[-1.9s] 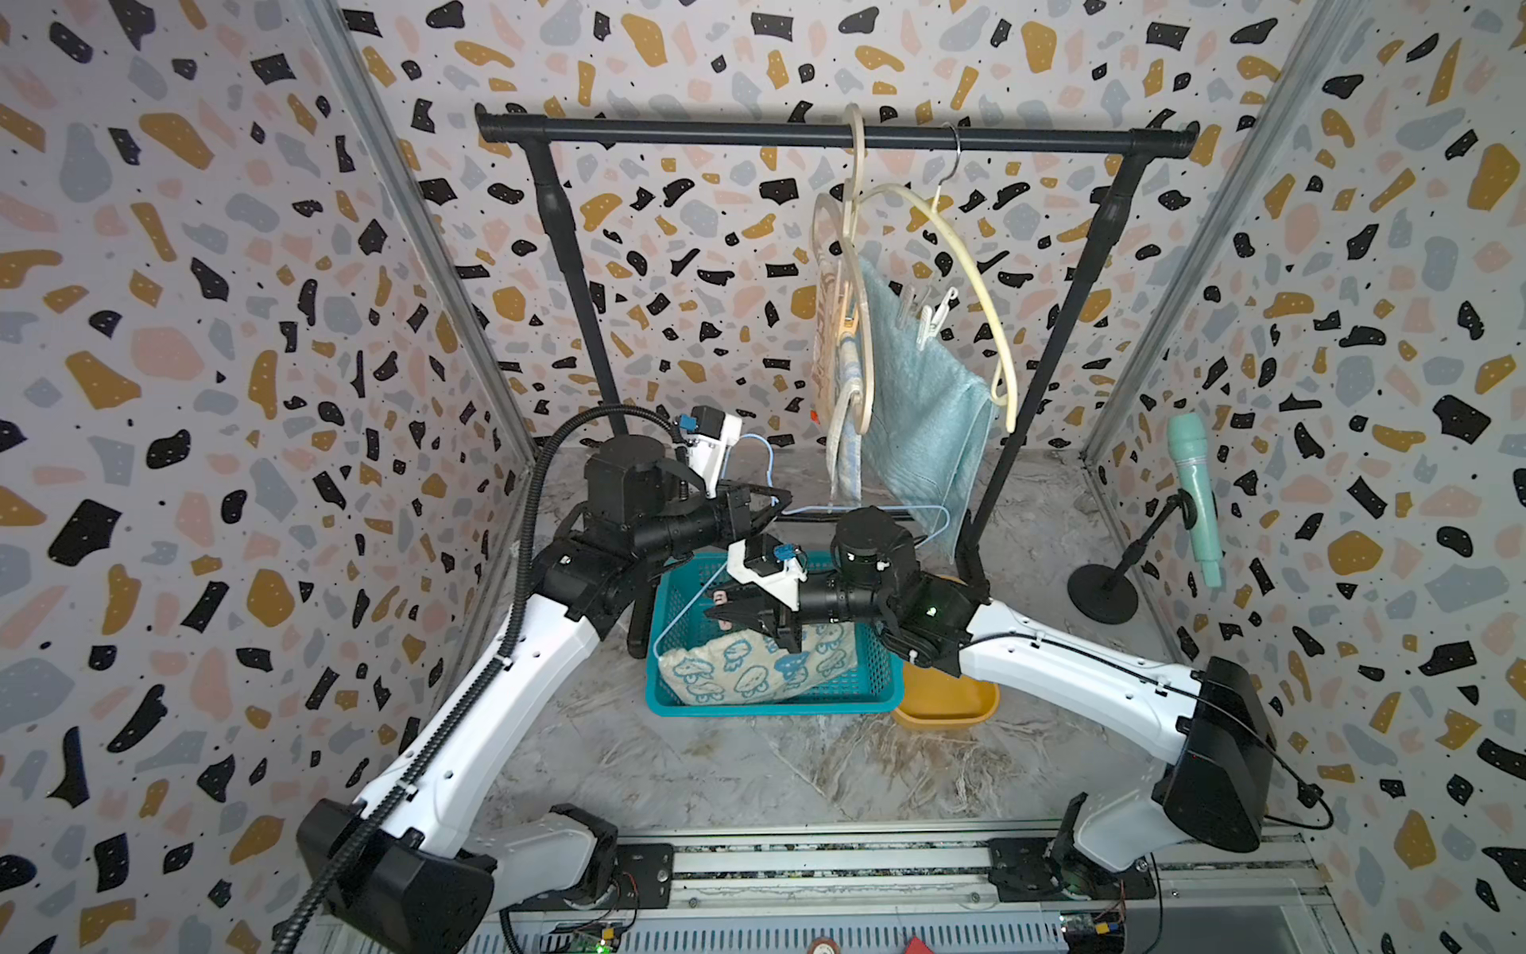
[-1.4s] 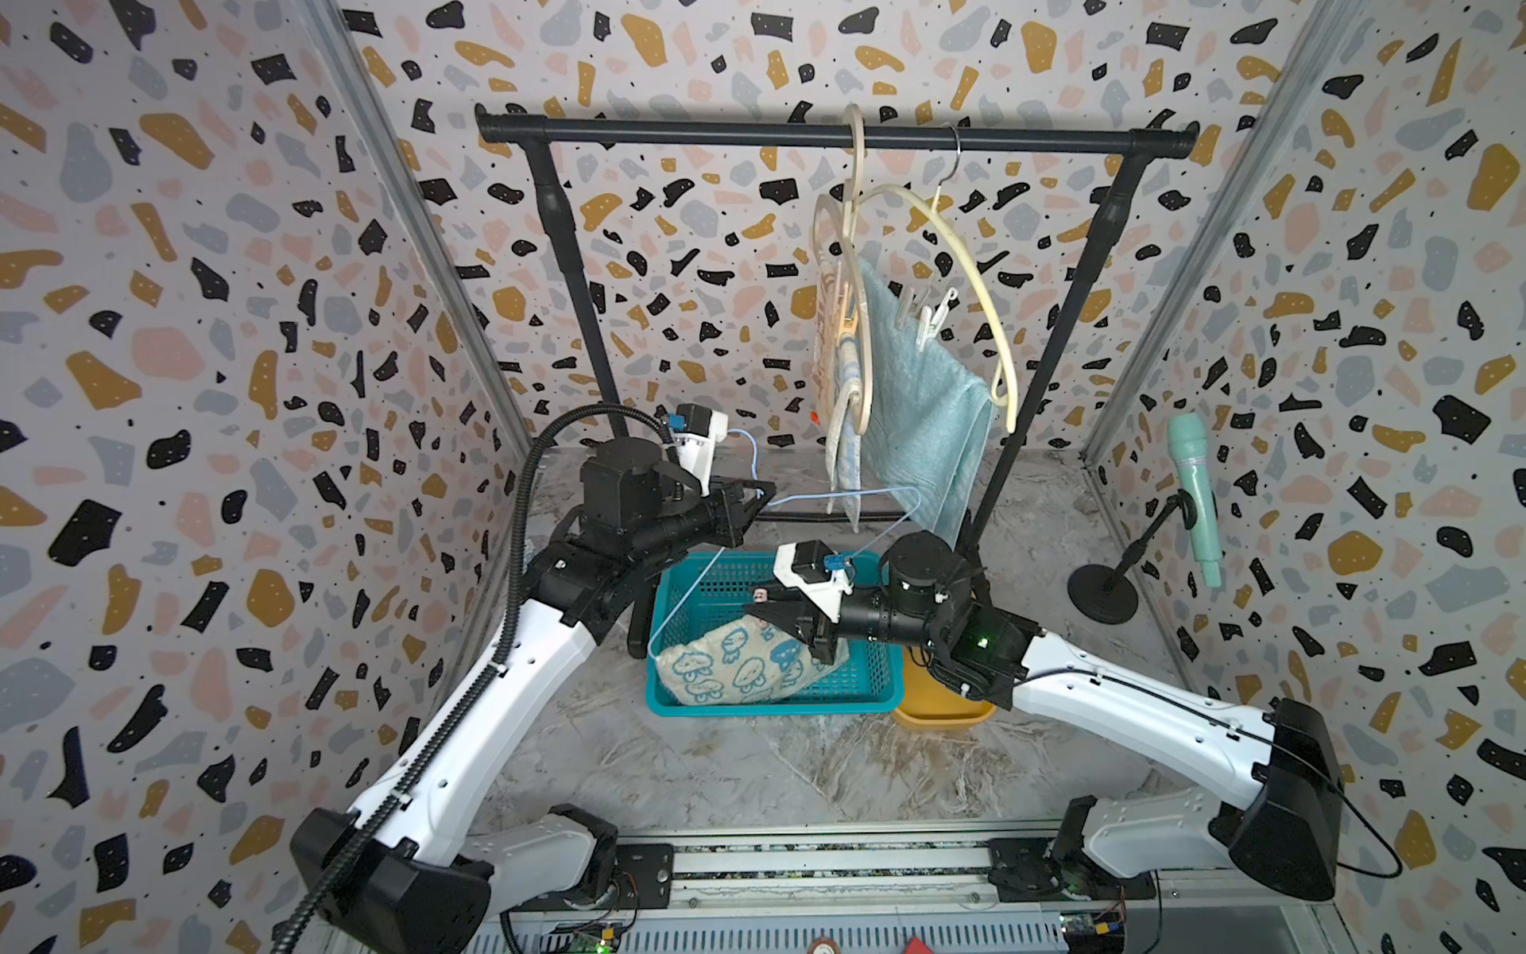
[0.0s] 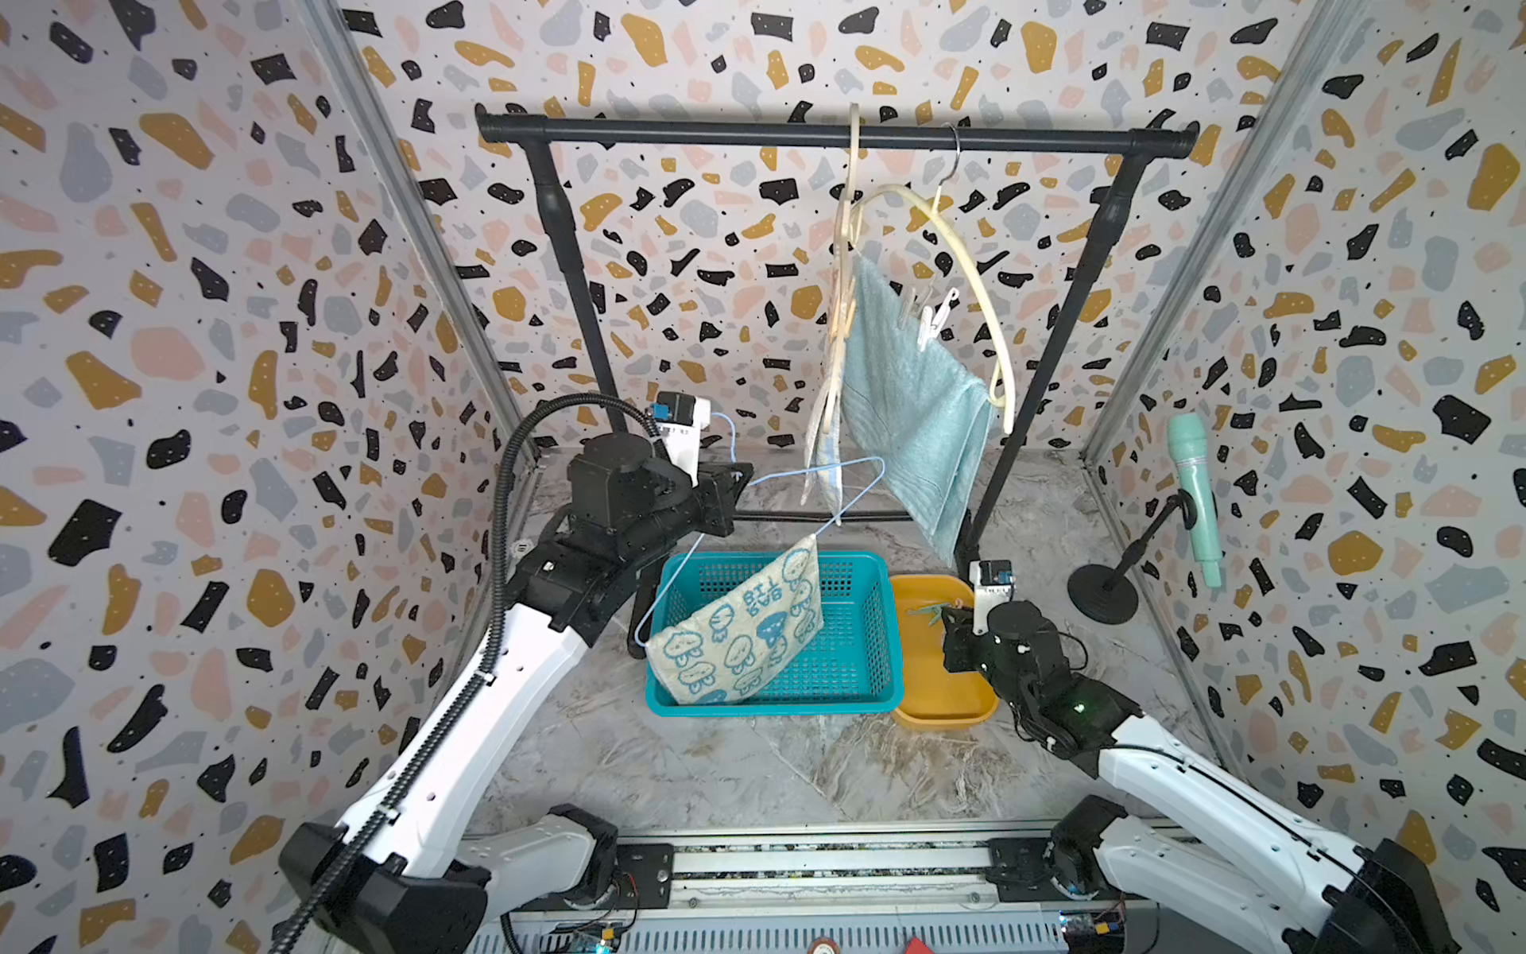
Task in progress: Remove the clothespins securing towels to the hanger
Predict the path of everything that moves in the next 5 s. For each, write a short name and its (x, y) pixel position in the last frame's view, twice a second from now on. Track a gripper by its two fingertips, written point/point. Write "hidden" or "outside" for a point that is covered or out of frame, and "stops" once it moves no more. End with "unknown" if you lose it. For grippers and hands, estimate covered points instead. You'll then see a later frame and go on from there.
robot's right gripper: (946, 611)/(957, 610) (949, 627)/(959, 627) (941, 633)/(957, 634) (935, 632)/(961, 634) (915, 596)/(937, 592) (837, 588)/(851, 571) (813, 580)/(826, 557) (810, 565)/(823, 543) (801, 565)/(813, 544) (794, 563)/(803, 543) (796, 545)/(797, 545)

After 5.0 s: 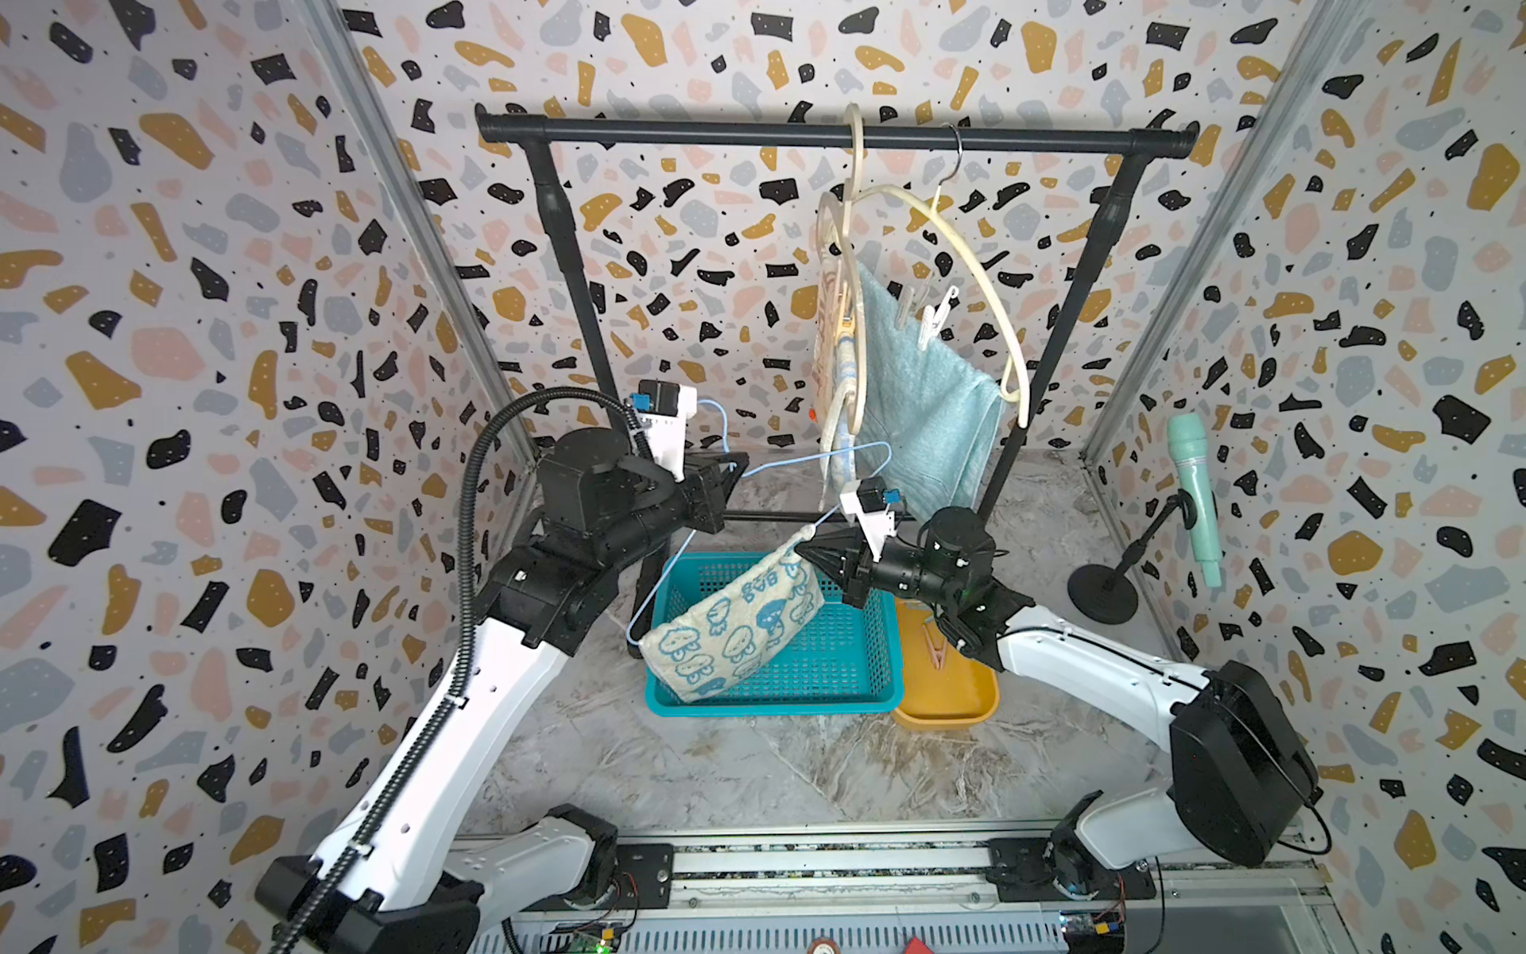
light blue wire hanger: (741, 506) (740, 510) (734, 518) (727, 519) (722, 520) (713, 521) (701, 522) (690, 523) (678, 527) (665, 538) (660, 551)
cream towel with blue print: (734, 625) (737, 620) (752, 610) (773, 602) (786, 595) (803, 582) (836, 600) (876, 631) (895, 634) (868, 624) (846, 608)
beige plastic hanger: (842, 305) (840, 305) (835, 302) (831, 292) (830, 283) stops
plain light blue towel: (923, 410) (920, 409) (913, 403) (907, 396) stops
robot's left gripper: (745, 459)/(747, 460) (739, 464)/(741, 464) (726, 467)/(728, 467) (719, 468)/(721, 468) (712, 468)/(714, 468) (704, 467)/(706, 467) (691, 464)/(694, 464) (679, 465)/(681, 465) (665, 462)/(667, 462) (667, 469)/(669, 470) (658, 484)/(661, 484)
robot's right gripper: (796, 545)/(797, 545) (793, 550)/(794, 549) (812, 542)/(813, 541) (831, 544)/(832, 542) (848, 541)/(849, 540) (871, 539)/(872, 537) (897, 539)/(898, 538) (907, 542)/(908, 540) (910, 541)/(911, 539) (885, 530)/(885, 528) (855, 505)/(855, 503)

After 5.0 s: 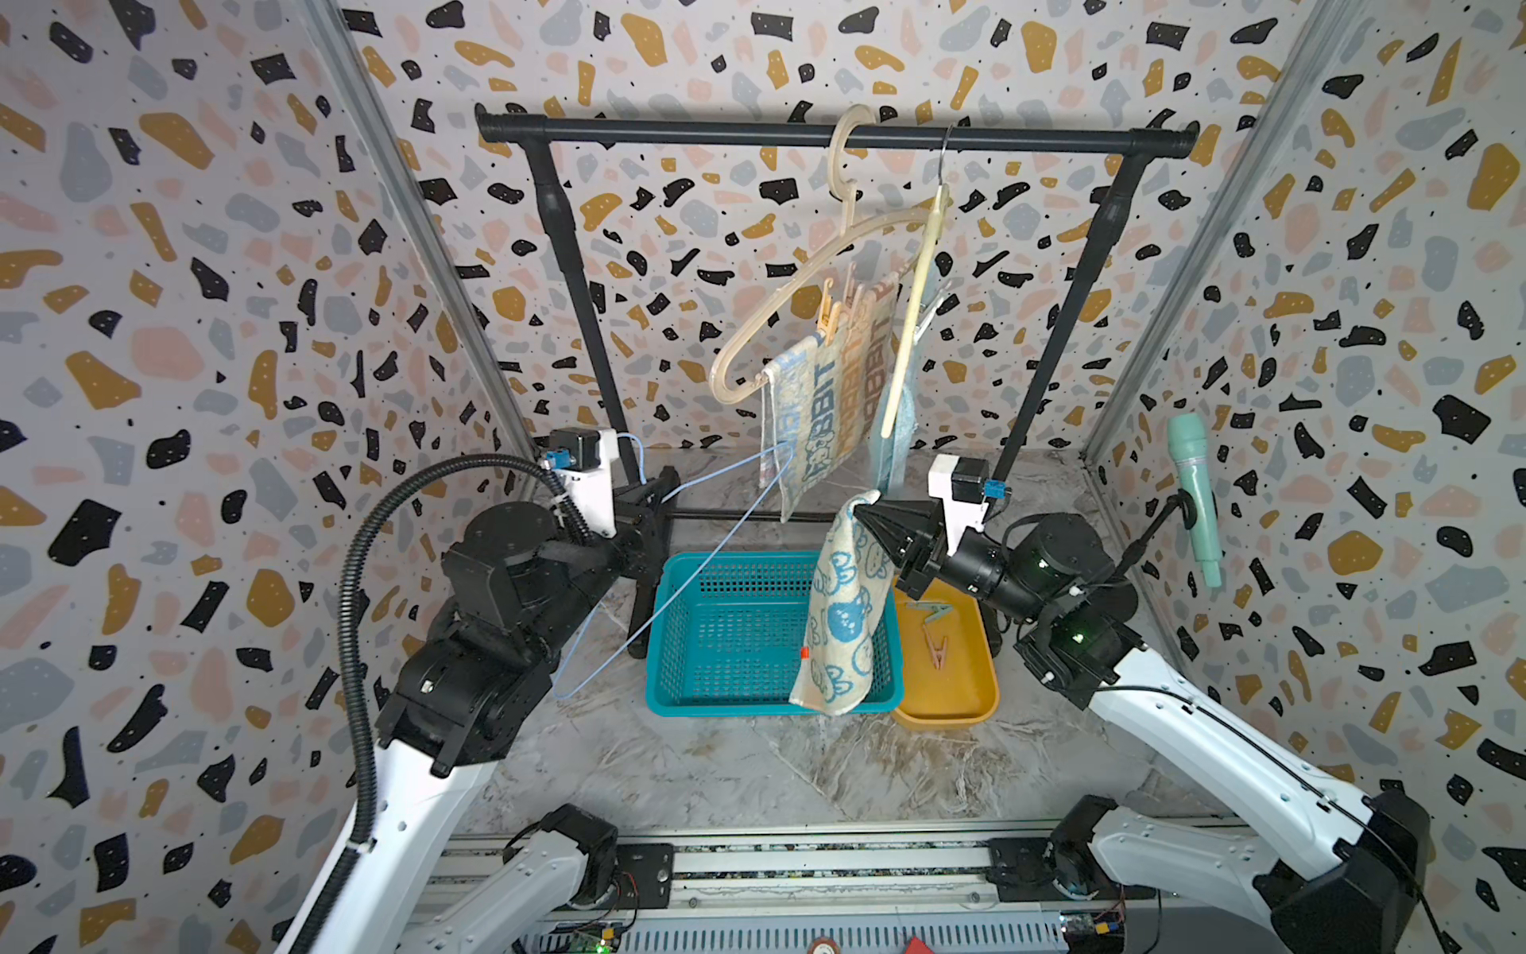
light blue wire hanger: (660, 551) (656, 558) (657, 557) (660, 551) (660, 552) (660, 553) (663, 576) (682, 607) (712, 623) (744, 628) (746, 618)
cream towel with blue print: (846, 608) (825, 584) (812, 598) (803, 624) (788, 631) (773, 638) stops
robot's left gripper: (658, 484)/(661, 484) (650, 489)/(653, 489) (652, 487)/(654, 487) (656, 486)/(658, 487) (657, 486)/(660, 487) (658, 490)/(660, 491) (663, 505)/(666, 506) (695, 543)/(697, 544) (738, 569)/(740, 570) (759, 566)/(760, 568) (761, 560)/(765, 566)
robot's right gripper: (855, 505)/(855, 503) (832, 495)/(833, 494) (816, 509)/(817, 507) (797, 550)/(797, 549) (776, 582)/(777, 581) (771, 592)/(780, 582) (803, 577)/(813, 563) (864, 606)/(870, 582) (911, 603)/(915, 569) (916, 626)/(913, 603) (914, 615)/(913, 613)

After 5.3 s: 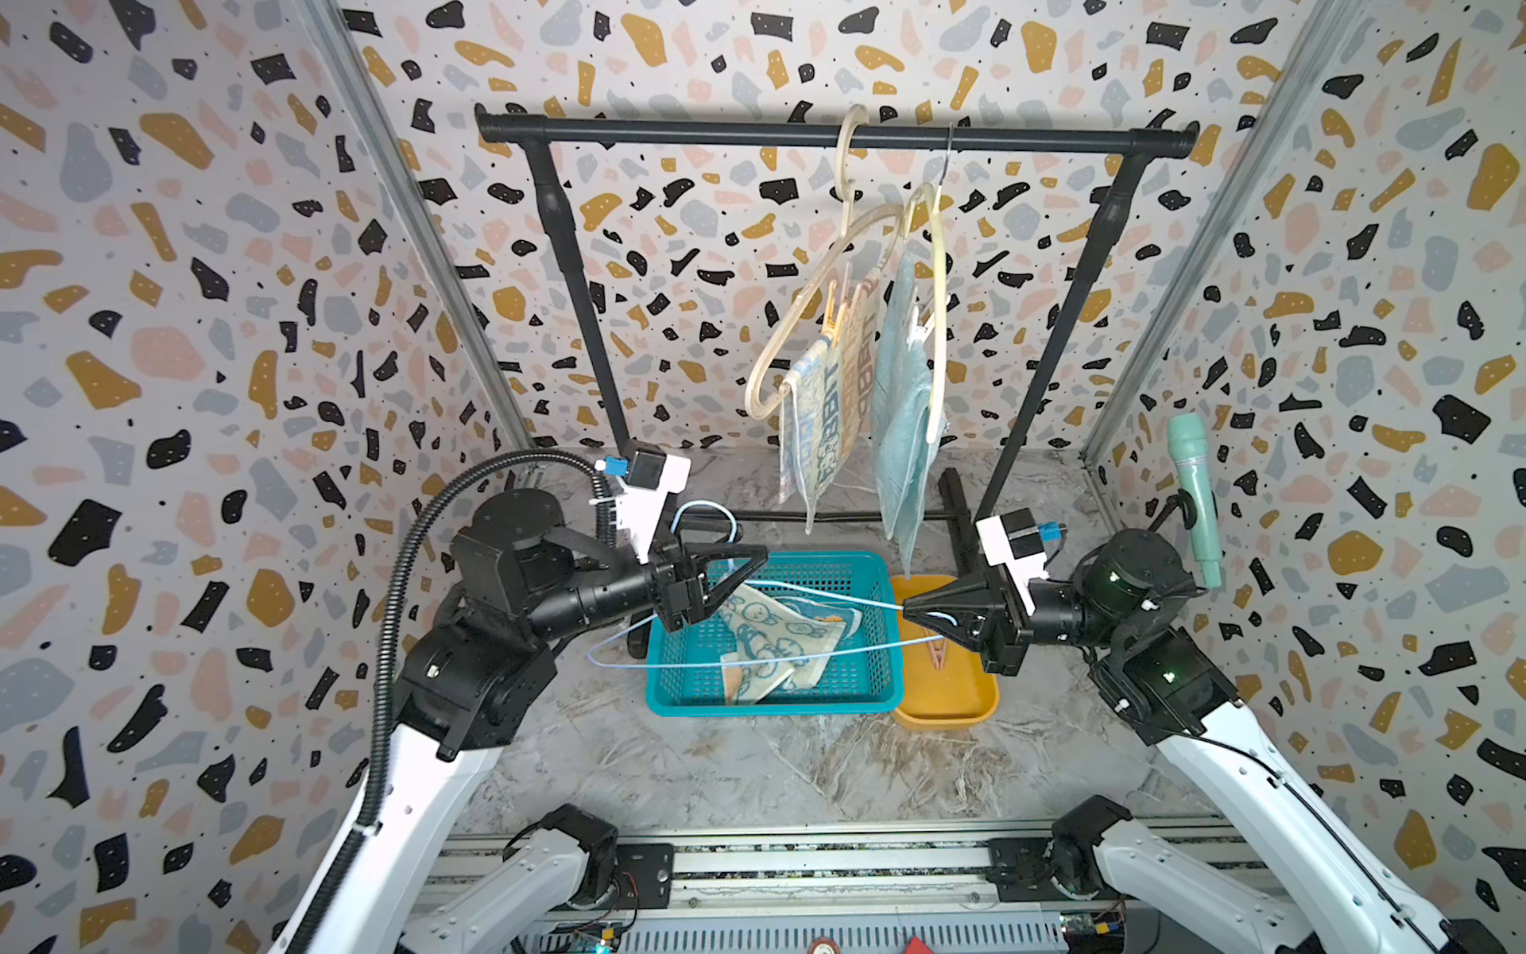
light blue wire hanger: (744, 611) (720, 582) (720, 580) (746, 534) (765, 529) (763, 470) (752, 374) (737, 300) (724, 273) (711, 258) (699, 262)
robot's left gripper: (742, 531)/(764, 553) (686, 495)/(724, 512) (663, 487)/(718, 508) (642, 484)/(703, 502) (579, 472)/(647, 490) (581, 469)/(650, 482) (579, 473)/(651, 484) (585, 476)/(656, 488) (586, 479)/(658, 491) (589, 484)/(660, 497) (592, 492)/(662, 504)
robot's right gripper: (904, 611)/(903, 609) (868, 587)/(868, 585) (868, 575)/(868, 573) (878, 542)/(878, 541) (901, 545)/(902, 543) (897, 507)/(898, 506) (862, 419)/(864, 417) (835, 358)/(836, 357) (799, 330)/(801, 329) (778, 316)/(780, 315) (764, 320)/(766, 319)

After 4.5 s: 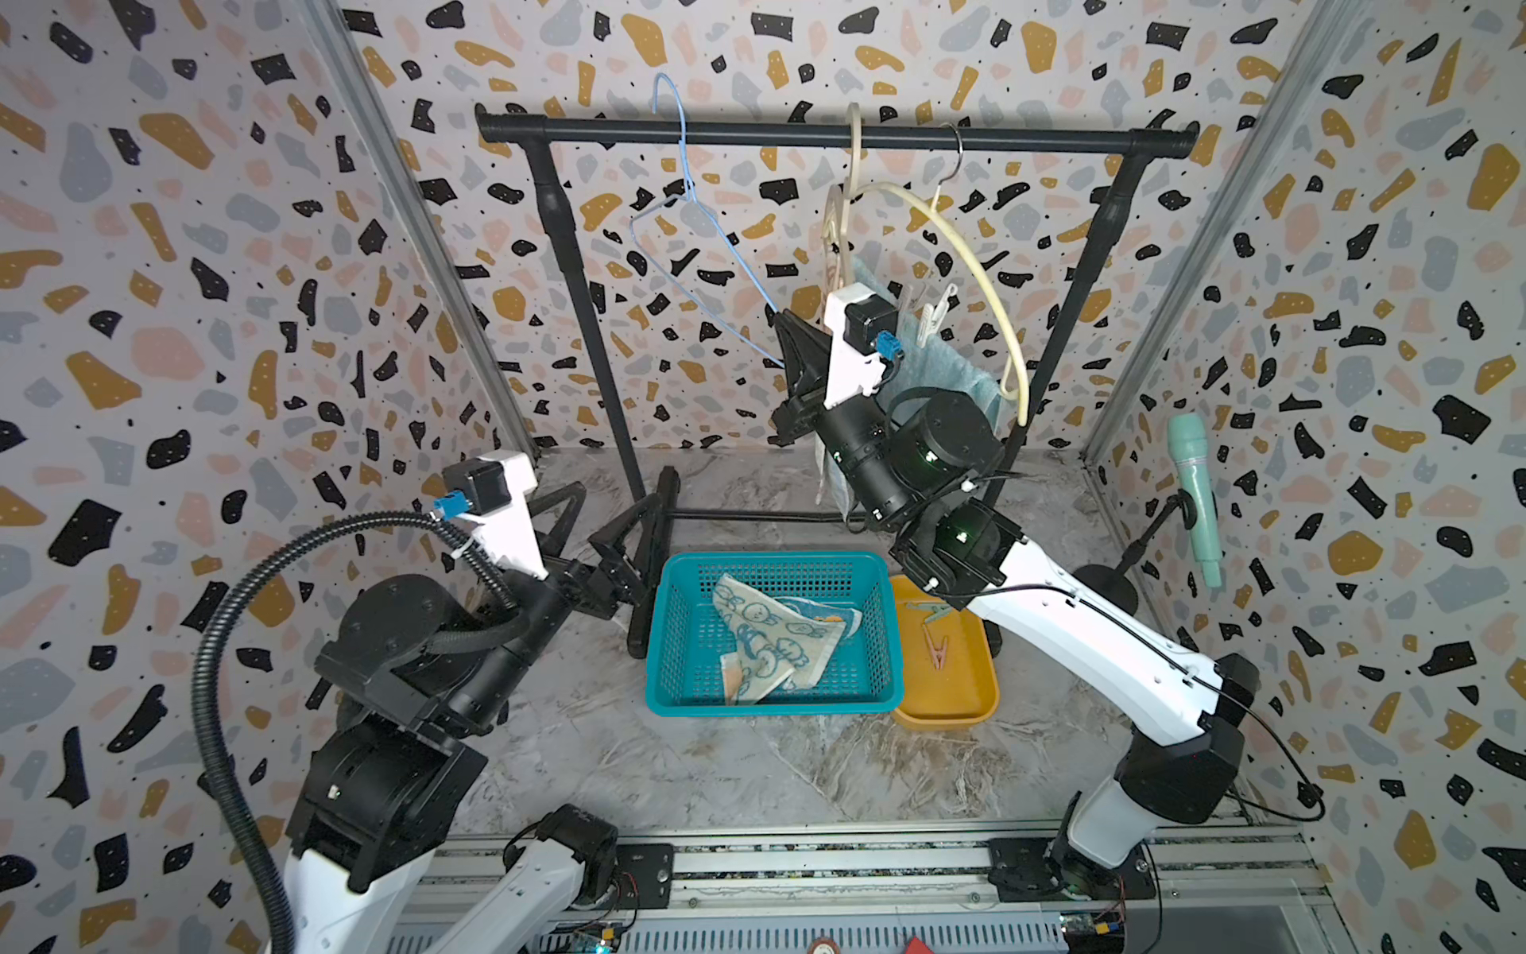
light blue wire hanger: (711, 258) (699, 262) (687, 267) (682, 276) (687, 293) (718, 290) (686, 293) (696, 293) (751, 291) (713, 286) (725, 286)
pink clothespin: (937, 649) (937, 649) (937, 649) (938, 660) (942, 687) (944, 718) stops
beige plastic hanger: (842, 305) (842, 305) (842, 305) (866, 305) (928, 305) (1014, 329) (1074, 330) (1111, 334) (1123, 317) (1114, 305) (1110, 309)
towel with RABBIT lettering: (842, 398) (842, 398) (842, 398) (855, 397) (889, 394) (981, 402) (1020, 416) (1042, 429) (1049, 434) (1023, 417) (1037, 415)
cream hanger with metal hook: (944, 274) (943, 275) (942, 276) (965, 286) (1023, 308) (1107, 343) (1168, 358) (1185, 358) (1197, 339) (1180, 329) (1190, 319)
plain light blue towel: (925, 405) (922, 404) (920, 402) (942, 413) (1001, 444) (1063, 482) (1092, 509) (1099, 541) (1121, 513) (1097, 484) (1121, 470)
black clothes rack: (830, 370) (830, 370) (830, 370) (840, 374) (866, 386) (889, 401) (893, 400) (901, 398) (923, 389) stops
teal plastic basket: (775, 634) (775, 634) (775, 634) (774, 639) (770, 651) (770, 668) stops
yellow tray: (942, 651) (942, 651) (942, 651) (943, 662) (944, 689) (942, 718) stops
robot's left gripper: (589, 484)/(660, 497) (592, 492)/(662, 504) (584, 493)/(655, 506) (588, 491)/(658, 503) (619, 463)/(688, 475) (642, 455)/(709, 468) (636, 455)/(704, 469) (639, 456)/(707, 471) (638, 460)/(705, 476) stops
robot's right gripper: (778, 315)/(780, 315) (764, 320)/(766, 319) (745, 335)/(747, 334) (757, 370)/(790, 354) (845, 420)/(875, 398) (844, 449)/(875, 420) (849, 429)/(882, 385) (922, 429)/(957, 382) (939, 368)/(963, 330) (894, 364)/(907, 332) (964, 372)/(968, 329)

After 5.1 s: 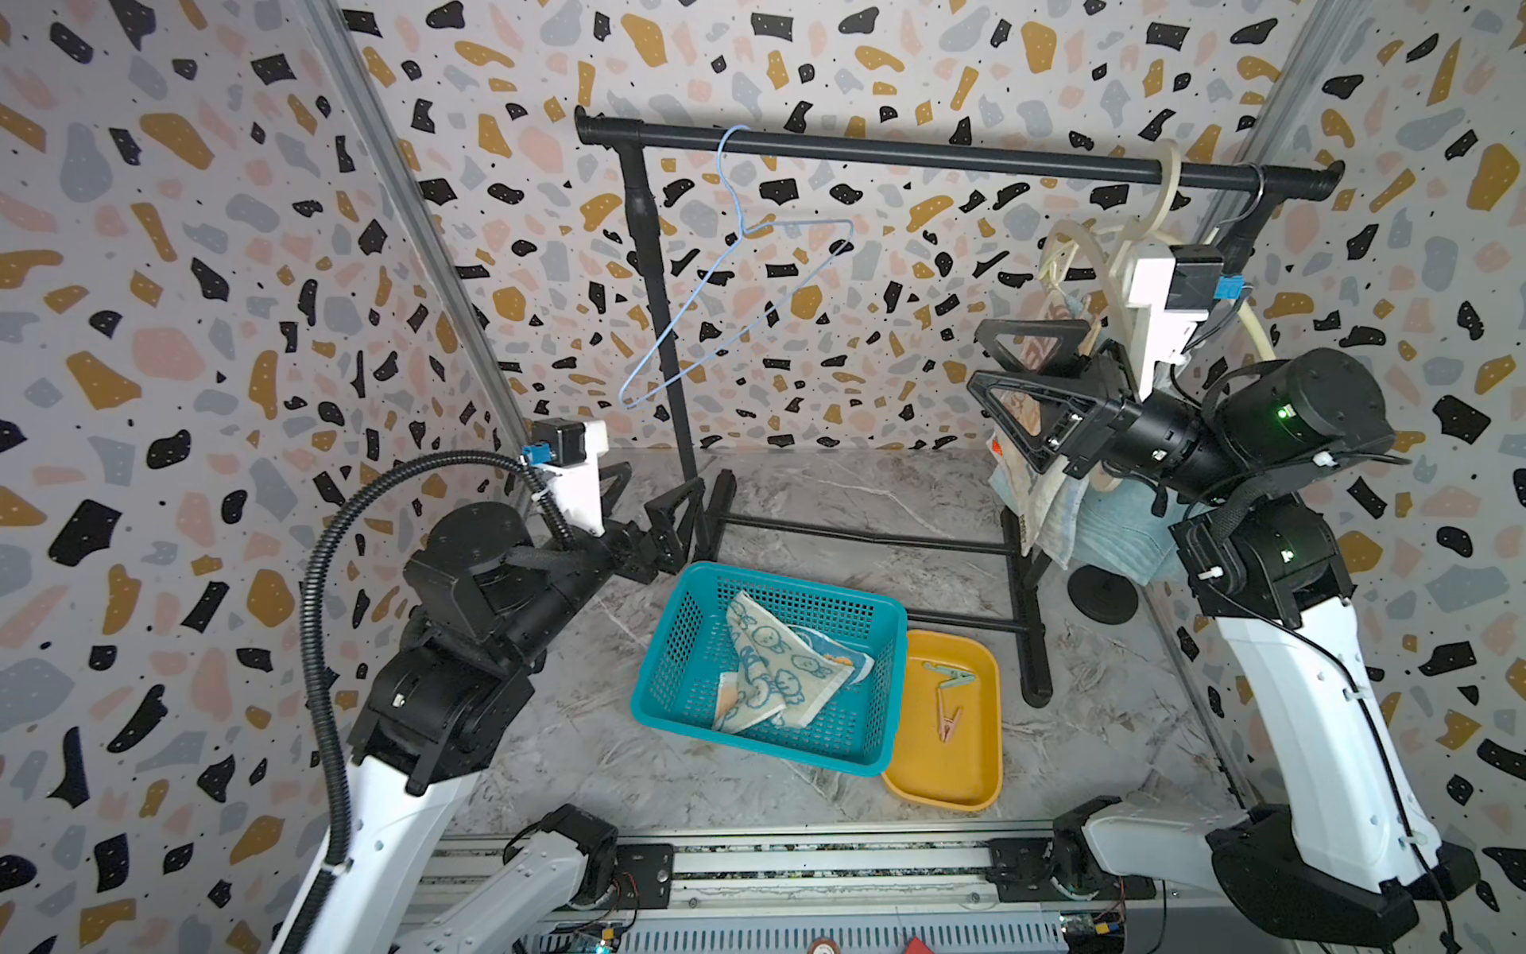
beige plastic hanger: (1109, 310) (1106, 310) (1105, 310) (1091, 304) (1058, 292) (1031, 285) (1009, 279) (999, 277) (982, 272) (987, 301) (973, 310)
towel with RABBIT lettering: (1040, 415) (1044, 422) (1046, 421) (1037, 414) (1021, 402) (998, 397) (968, 396) (961, 391) (939, 389) (980, 420) (955, 432)
cream hanger with metal hook: (1192, 317) (1187, 315) (1186, 315) (1180, 312) (1167, 305) (1142, 298) (1109, 291) (1094, 284) (1080, 281) (1115, 305) (1114, 305)
plain light blue towel: (1125, 467) (1118, 479) (1124, 479) (1116, 472) (1104, 460) (1070, 450) (1020, 434) (1006, 425) (989, 415) (1074, 458) (1060, 441)
robot's right gripper: (972, 373)/(978, 329) (1050, 365)/(1092, 332) (1085, 359)/(1149, 353) (1090, 371)/(1108, 371) (1089, 367)/(1093, 367) (1070, 358)/(1074, 357) (1072, 365)/(1075, 364) (1081, 369)/(1084, 368) (1062, 363)/(1065, 362) (1053, 370)/(1056, 369) (1038, 374)/(1042, 373)

